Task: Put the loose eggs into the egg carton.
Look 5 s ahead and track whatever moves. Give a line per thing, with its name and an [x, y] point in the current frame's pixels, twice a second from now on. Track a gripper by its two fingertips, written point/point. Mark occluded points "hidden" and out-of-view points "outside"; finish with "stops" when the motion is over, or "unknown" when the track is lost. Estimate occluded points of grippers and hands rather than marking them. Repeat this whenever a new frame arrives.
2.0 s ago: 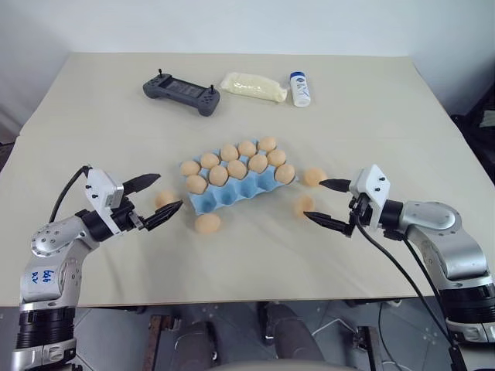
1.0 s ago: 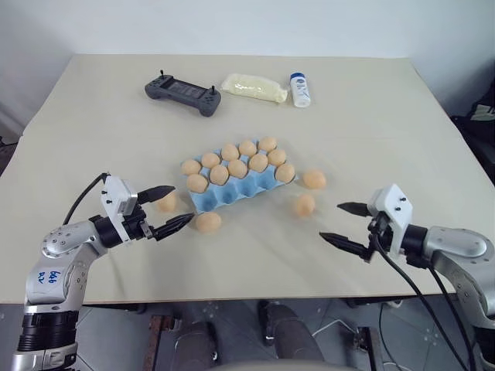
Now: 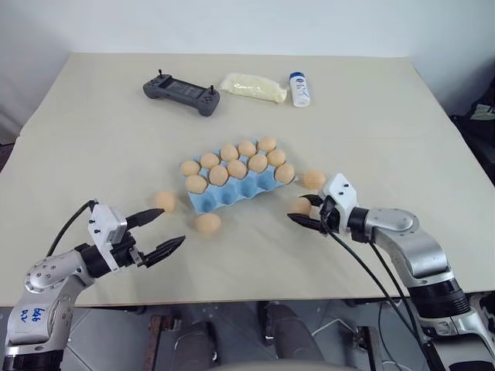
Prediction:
brown egg: [302, 206] [285, 161] [267, 167] [267, 180] [268, 180] [265, 179] [265, 179] [265, 179] [265, 179] [265, 179] hidden
brown egg: [313, 180] [313, 180] hidden hidden [316, 181] [312, 180] [312, 178] [312, 177] [284, 168] [244, 179] [244, 187]
left gripper: [165, 210]/[186, 237] [168, 206]/[189, 233] [167, 202]/[189, 229] [168, 199]/[190, 226] [169, 194]/[191, 221] [167, 191]/[189, 218] [166, 193]/[188, 218] [165, 194]/[188, 219] [163, 193]/[187, 219] [161, 195]/[185, 220] [153, 196]/[182, 217]
right gripper: [299, 197]/[287, 214] [286, 151]/[270, 170] [268, 157]/[254, 175] [280, 155]/[261, 182] [323, 169]/[303, 197] [345, 187]/[327, 212] [329, 178]/[314, 198] [314, 169]/[302, 184] [284, 157]/[271, 173] [242, 163]/[228, 185] [247, 169]/[236, 200]

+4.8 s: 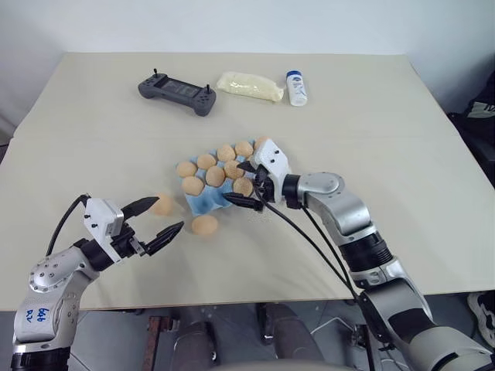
brown egg: [207, 223] [207, 223] [207, 223] [207, 223] [207, 223] [207, 223] [211, 224] [212, 204] [221, 186] [226, 188] [226, 191]
left gripper: [159, 198]/[184, 222] [143, 193]/[178, 210] [154, 204]/[193, 215] [171, 211]/[210, 221] [185, 216]/[224, 225] [190, 213]/[227, 223] [198, 216]/[223, 221] [202, 196]/[223, 202] [214, 177]/[234, 185] [199, 182]/[224, 192] [149, 205]/[181, 215]
right gripper: [237, 165]/[222, 195] [263, 175]/[258, 208] [278, 189]/[284, 226] [272, 189]/[278, 225] [267, 189]/[273, 225] stops

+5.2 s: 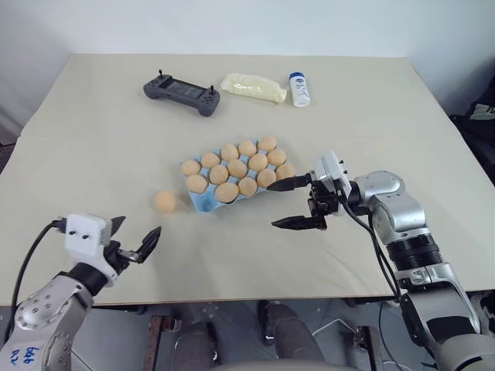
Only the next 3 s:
brown egg: [165, 202] [165, 202] [165, 202] [168, 198] [193, 190] [201, 199] [202, 200]
left gripper: [125, 216]/[161, 226] [130, 201]/[164, 209] [158, 194]/[186, 204] [164, 189]/[186, 196] [190, 172]/[214, 187] [188, 164]/[213, 184] [156, 166]/[183, 186]
right gripper: [266, 189]/[271, 223] [266, 184]/[271, 220] [266, 184]/[271, 220] [265, 183]/[269, 219] [266, 182]/[268, 219] [269, 182]/[269, 217] [272, 180]/[271, 215]

